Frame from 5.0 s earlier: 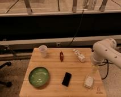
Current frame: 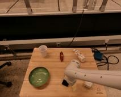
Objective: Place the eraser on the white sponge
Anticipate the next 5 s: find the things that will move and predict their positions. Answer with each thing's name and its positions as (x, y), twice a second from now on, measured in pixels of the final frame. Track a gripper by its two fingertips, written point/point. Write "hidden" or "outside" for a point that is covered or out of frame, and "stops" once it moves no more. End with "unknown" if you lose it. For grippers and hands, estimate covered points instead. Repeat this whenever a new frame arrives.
black eraser: (67, 79) (67, 80) (67, 80) (67, 80) (68, 81) (68, 81) (68, 82) (68, 82) (68, 82) stops
robot's right gripper: (73, 90)/(63, 78) (72, 91)/(63, 79) (72, 93)/(63, 82) (69, 91)/(65, 86) (67, 89)/(67, 88) (68, 89)/(67, 88) (68, 89)/(67, 88) (68, 89)/(67, 88) (68, 89)/(67, 88) (68, 89)/(67, 88) (69, 90)/(69, 89)

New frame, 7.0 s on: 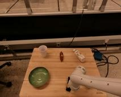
black eraser: (70, 84) (70, 85) (70, 84) (70, 83) (70, 83) (70, 83) (70, 83) (72, 83) (74, 83) (76, 83) (78, 84)
robot's right gripper: (72, 94)/(68, 88) outside/(66, 84) outside/(66, 85) (74, 93)/(64, 82) (73, 90)/(62, 79) (74, 87)/(62, 78) (74, 86)/(62, 79) (71, 84)/(66, 80) (70, 81)/(69, 81) (72, 80)/(71, 79) (76, 82)/(75, 81)

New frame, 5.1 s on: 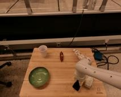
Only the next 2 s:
black eraser: (78, 84) (80, 85) (79, 83) (83, 80) (88, 79)
robot's right gripper: (76, 82)/(76, 81) (78, 83)/(78, 83) (77, 82)/(76, 81) (80, 78)/(80, 78) (86, 78)/(85, 77)

